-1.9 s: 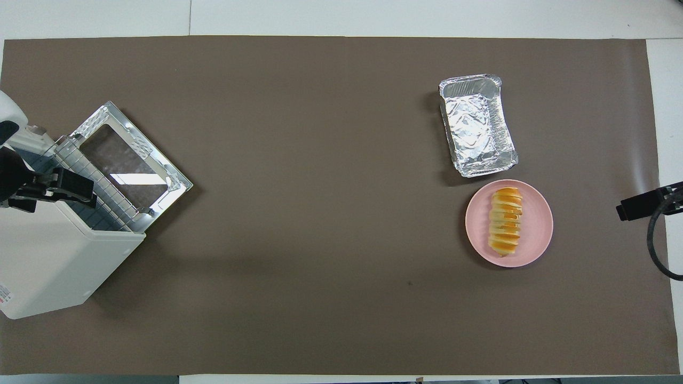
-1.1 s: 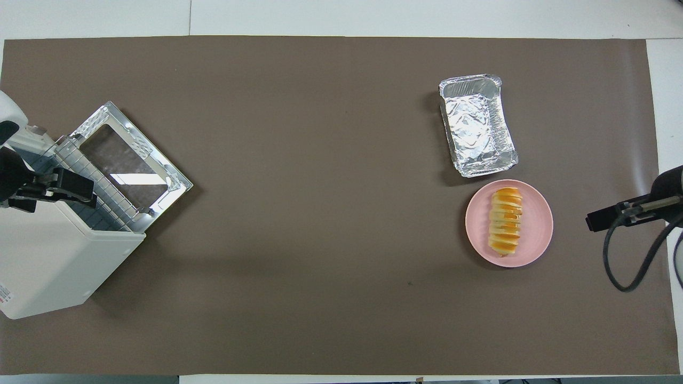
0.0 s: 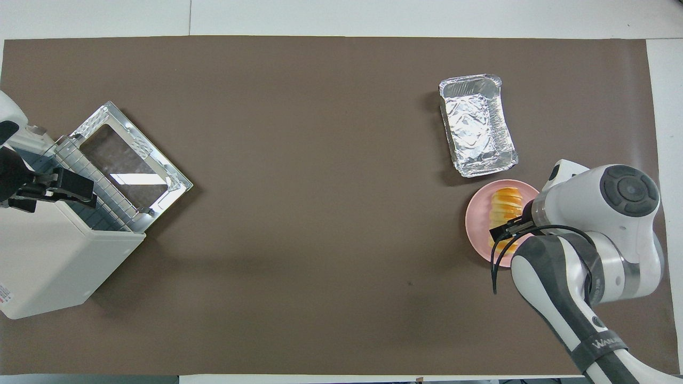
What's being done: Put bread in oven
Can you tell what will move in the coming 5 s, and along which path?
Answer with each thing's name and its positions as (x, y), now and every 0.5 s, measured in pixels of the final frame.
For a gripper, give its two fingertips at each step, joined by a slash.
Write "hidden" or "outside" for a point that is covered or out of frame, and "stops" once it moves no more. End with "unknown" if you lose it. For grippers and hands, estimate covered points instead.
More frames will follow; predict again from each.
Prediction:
sliced yellow bread loaf: (505, 221) (505, 221) (505, 221) (508, 220) (511, 213) (528, 193) (514, 151) (482, 125) (468, 120) (466, 125) (466, 128)
robot's right gripper: (535, 217)/(499, 231) (532, 221)/(497, 235) (530, 221)/(496, 234) (516, 226)/(504, 230) (513, 222)/(509, 223) (532, 203)/(528, 204) (513, 156)/(509, 158) (486, 129)/(483, 131) (472, 124)/(469, 126) (475, 130)/(472, 132) (500, 121)/(474, 137)

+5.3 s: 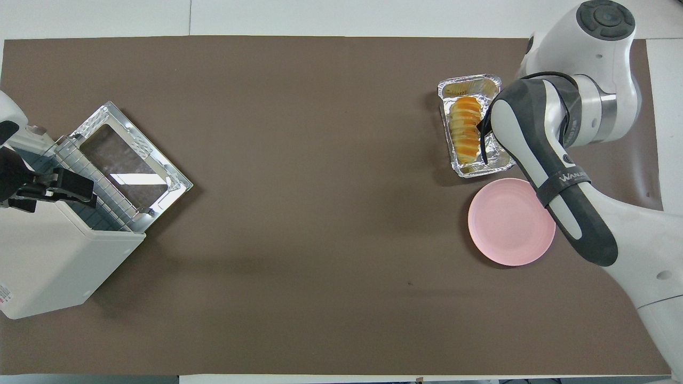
sliced yellow bread loaf: (465, 129) (465, 129) (467, 130) (467, 133) (458, 138) (365, 151) (299, 183) (299, 198) stops
aluminium foil tray: (476, 125) (476, 125) (477, 125) (476, 128) (466, 132) (369, 145) (301, 180) (302, 198) stops
robot's left gripper: (89, 201)/(31, 206) (89, 201)/(31, 206) (89, 201)/(31, 206) (89, 201)/(31, 206) (89, 201)/(31, 206) (89, 201)/(31, 206) (89, 201)/(31, 206) (89, 201)/(31, 206) (127, 185)/(70, 188) (289, 165)/(244, 168) (344, 179)/(303, 181)
robot's right gripper: (519, 112)/(485, 131) (527, 107)/(494, 126) (512, 120)/(494, 127) (500, 126)/(499, 126) (491, 132)/(490, 132) (404, 151)/(403, 151) (333, 184)/(333, 184) (335, 199)/(326, 198) (402, 183)/(360, 177) (542, 156)/(497, 159) (631, 176)/(578, 188)

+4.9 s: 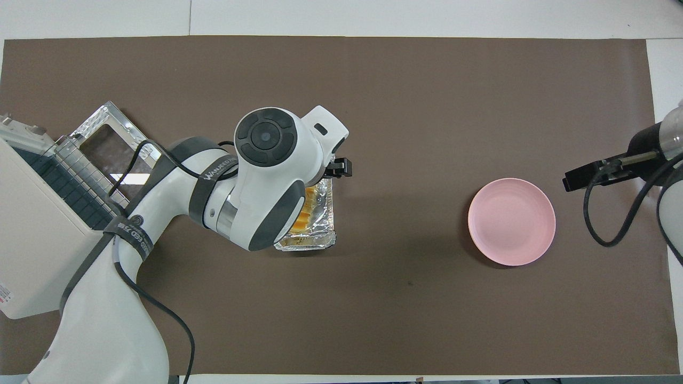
sliced yellow bread loaf: (299, 198) (299, 198) hidden hidden (167, 168) (83, 176) (71, 189) stops
aluminium foil tray: (302, 198) (302, 198) (304, 198) (284, 190) (167, 169) (83, 175) (69, 181) stops
robot's left gripper: (335, 171)/(294, 173) (351, 202)/(316, 202) (337, 202)/(329, 202) (326, 189)/(325, 189) (186, 144)/(185, 144) (103, 151)/(102, 151) (87, 174)/(86, 175) (93, 173)/(82, 179) (91, 138)/(46, 161) (40, 158)/outside (39, 200)/outside
robot's right gripper: (620, 172)/(568, 184) (657, 186)/(601, 199) outside/(627, 199) stops

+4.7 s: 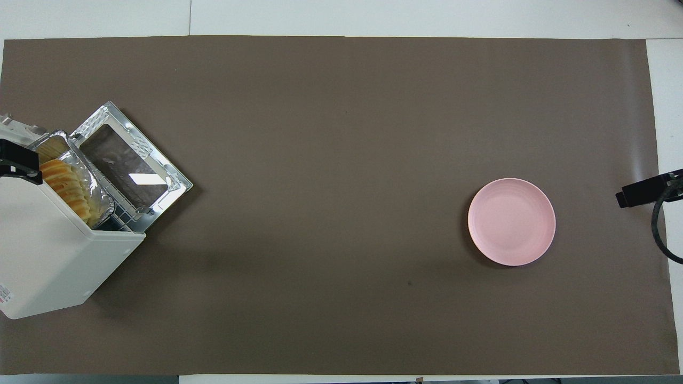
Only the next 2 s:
robot's left gripper: (33, 176)/outside (47, 208)/outside (30, 210)/outside (52, 209)/outside (64, 209)/(5, 210)

